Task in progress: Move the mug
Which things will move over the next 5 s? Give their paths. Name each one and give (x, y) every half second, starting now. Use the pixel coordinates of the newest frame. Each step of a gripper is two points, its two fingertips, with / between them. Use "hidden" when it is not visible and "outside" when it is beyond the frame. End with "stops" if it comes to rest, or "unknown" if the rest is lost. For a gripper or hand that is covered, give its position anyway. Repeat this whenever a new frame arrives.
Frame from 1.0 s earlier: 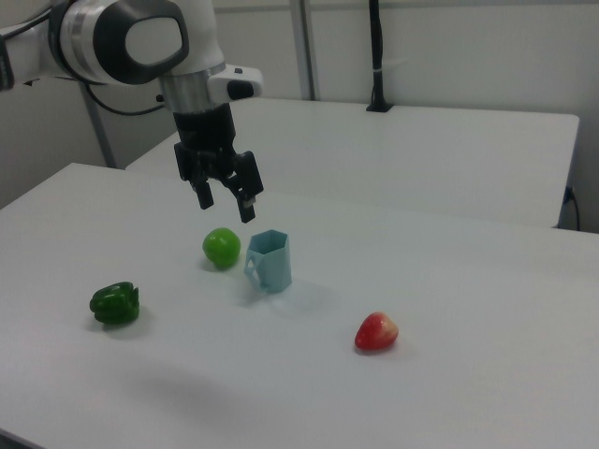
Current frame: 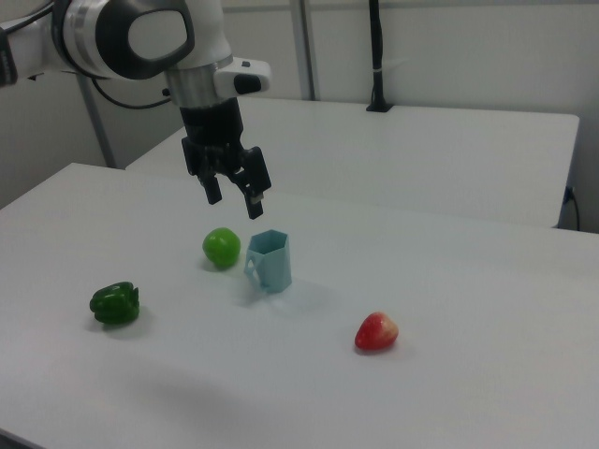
light blue mug: (269, 261) (269, 261) (269, 261) (269, 261) (269, 261) (269, 261) (269, 261) (268, 261) (268, 261) (268, 259) (250, 266)
gripper: (257, 215)/(220, 203) (254, 215)/(217, 201) (246, 215)/(209, 198) (271, 222)/(235, 207) (266, 262)/(234, 248) (268, 285)/(239, 272) (263, 287)/(240, 277) (265, 280)/(245, 271) (260, 283)/(245, 278) (256, 282)/(247, 279) (244, 273)/(234, 270)

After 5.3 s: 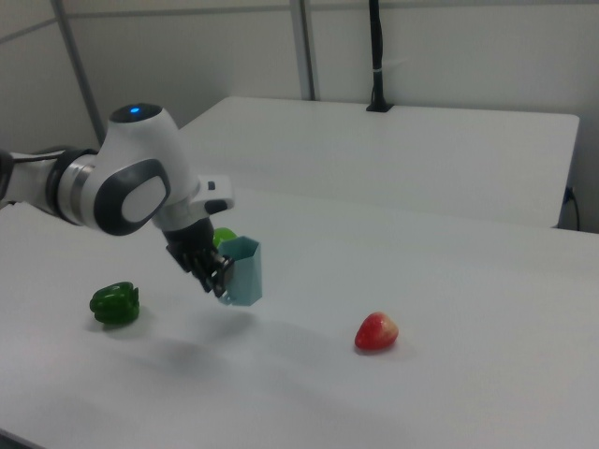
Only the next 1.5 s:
light blue mug: (238, 271) (218, 312) (213, 321) (211, 322)
gripper: (223, 295)/(213, 291) (200, 338)/(190, 334) (197, 346)/(186, 342) (205, 348)/(169, 335)

